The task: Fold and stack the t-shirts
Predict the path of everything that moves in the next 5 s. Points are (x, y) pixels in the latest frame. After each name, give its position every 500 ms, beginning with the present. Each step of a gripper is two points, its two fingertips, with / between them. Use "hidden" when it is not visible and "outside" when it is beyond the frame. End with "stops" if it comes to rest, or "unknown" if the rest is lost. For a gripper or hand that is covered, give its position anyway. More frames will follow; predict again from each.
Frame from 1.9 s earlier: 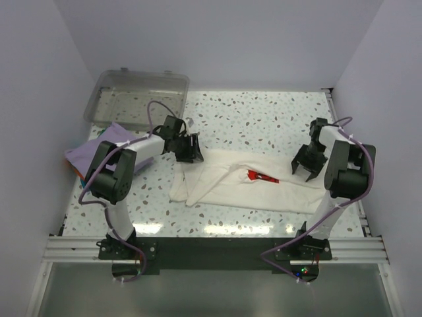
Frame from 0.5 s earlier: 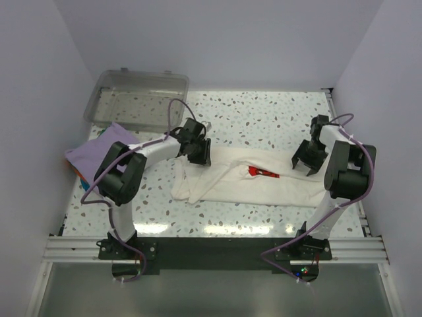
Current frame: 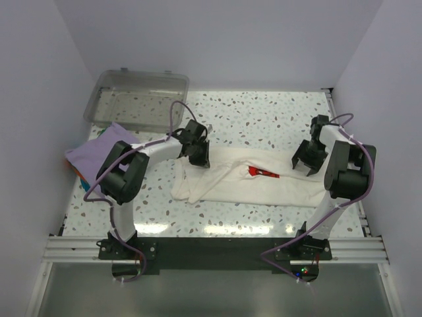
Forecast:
white t-shirt with red print: (250, 178) (250, 178) (250, 178) (250, 178) (250, 178) (254, 171) (258, 165) (260, 161) (263, 160) (264, 162) (256, 163)
robot's left gripper: (209, 166)/(210, 166) (218, 170)/(218, 170) (230, 177)/(230, 177) (237, 188)/(239, 188) (229, 176)/(237, 177) (214, 171)/(223, 171) (222, 144)/(231, 143) (224, 133)/(232, 132) (220, 143)/(228, 140) (226, 130)/(233, 127) (224, 123)/(230, 120)
robot's right gripper: (294, 169)/(306, 176) (294, 169)/(306, 176) (294, 170)/(307, 176) (294, 170)/(306, 176) (295, 167)/(307, 174) (294, 168)/(306, 174) (299, 171)/(311, 178) (300, 170)/(313, 176) (293, 182)/(305, 188) (283, 191)/(295, 198) (265, 196)/(277, 202)

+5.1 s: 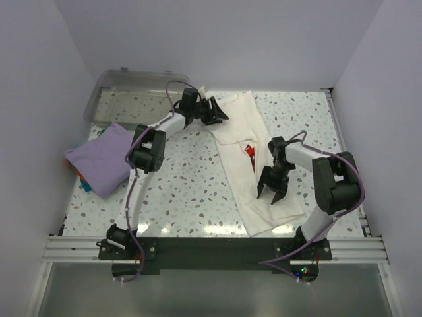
white t-shirt with red print: (253, 163) (243, 164) (242, 164) (240, 163) (236, 161) (233, 160) (231, 159) (231, 159) (231, 160) stops
robot's left gripper: (222, 121)/(228, 117) (220, 118)/(226, 115) (216, 130)/(224, 126) (222, 133)/(229, 130) (217, 123)/(224, 119) (206, 124)/(216, 121) (201, 201)/(214, 202) (199, 214)/(212, 215) (211, 225)/(214, 225) (207, 230)/(207, 230) (205, 229)/(205, 229)
robot's right gripper: (258, 199)/(271, 204) (237, 203)/(250, 205) (239, 194)/(254, 194) (247, 208)/(261, 207) (235, 205)/(249, 205) (251, 215)/(266, 214) (256, 217)/(268, 217) (258, 216)/(266, 216) (264, 220)/(267, 219) (266, 220)/(267, 220) (269, 223)/(272, 223)

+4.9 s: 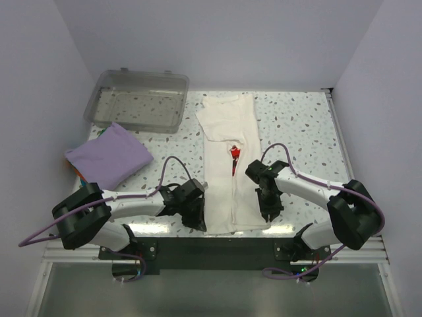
white t-shirt with red print: (231, 163) (231, 163) (231, 163) (231, 163) (231, 165) (232, 170) (233, 164) (232, 156) (233, 151) (233, 147) (233, 146)
robot's left gripper: (205, 229)/(205, 229) (204, 229)/(204, 229) (203, 229)/(203, 229) (203, 229)/(203, 229) (202, 229)/(202, 229) (200, 235)/(200, 235) (206, 214)/(206, 214) (204, 192)/(204, 192) (207, 162)/(207, 162) (209, 144)/(209, 144) (202, 141)/(209, 140)
robot's right gripper: (267, 221)/(269, 221) (267, 223)/(271, 223) (262, 225)/(268, 225) (267, 227)/(267, 227) (269, 228)/(269, 228) (268, 237)/(268, 237) (265, 218)/(265, 218) (258, 194)/(258, 194) (258, 169)/(258, 169) (259, 152)/(259, 152) (258, 148)/(267, 149)

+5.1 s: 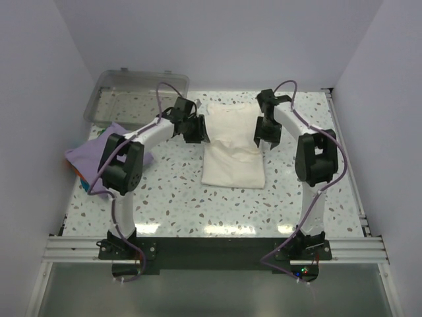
white t-shirt with red print: (233, 146) (233, 146) (233, 146) (233, 146) (233, 147) (232, 158) (233, 168) stops
robot's left gripper: (201, 142)/(209, 140) (194, 171)/(204, 169) (200, 179)/(207, 178) (200, 186)/(205, 185) (203, 187)/(203, 187) (198, 202)/(198, 202) (193, 210)/(202, 210) (233, 193)/(242, 195) (233, 208)/(241, 211) stops
robot's right gripper: (259, 147)/(270, 149) (261, 166)/(272, 169) (262, 183)/(270, 186) (261, 185)/(267, 187) (261, 187)/(261, 187) (265, 197)/(265, 197) (263, 204)/(277, 206) (252, 175)/(264, 177) (250, 171)/(261, 172) (258, 165)/(258, 165) (254, 163)/(265, 164)

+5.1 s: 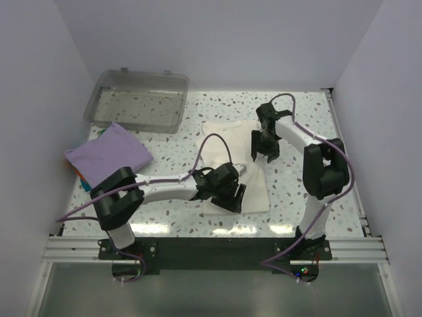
white t-shirt with red print: (233, 168) (233, 168) (233, 168) (233, 168) (233, 168) (233, 172) (233, 178) (231, 180) (231, 178) (229, 175) (228, 171)
robot's left gripper: (228, 205)/(241, 210) (203, 198)/(215, 200) (198, 214)/(209, 215) (202, 214)/(210, 215) (207, 213)/(208, 213) (205, 213)/(206, 213) (207, 216)/(207, 216) (203, 193)/(203, 193) (199, 182)/(199, 182) (194, 171)/(194, 171) (192, 163)/(192, 163)
robot's right gripper: (254, 161)/(267, 162) (263, 189)/(275, 191) (264, 209)/(272, 211) (263, 211)/(270, 212) (266, 212)/(266, 212) (269, 210)/(269, 210) (271, 200)/(272, 201) (267, 180)/(267, 180) (259, 161)/(259, 161) (251, 148)/(251, 148) (248, 144)/(248, 144)

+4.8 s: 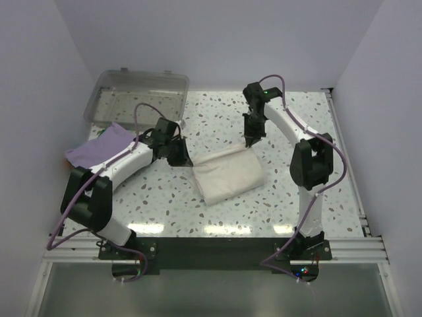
white t-shirt with red print: (228, 173) (228, 168) (228, 167) (228, 167) (228, 167) (229, 167) (231, 166) (228, 166) (207, 165) (171, 158) (147, 143)
robot's left gripper: (192, 165)/(192, 165) (191, 159)/(193, 158) (183, 147)/(194, 143) (197, 171)/(207, 167) (196, 178)/(208, 173) (196, 177)/(209, 171) (209, 172)/(220, 167) (216, 170)/(217, 170) (190, 165)/(192, 165) (158, 152)/(159, 152) (138, 133)/(139, 133)
robot's right gripper: (248, 146)/(248, 146) (246, 141)/(247, 141) (242, 135)/(259, 136) (234, 164)/(248, 165) (233, 175)/(248, 176) (233, 176)/(248, 176) (233, 175)/(248, 176) (233, 175)/(248, 176) (236, 170)/(252, 170) (237, 172)/(253, 172) (239, 176)/(255, 175)

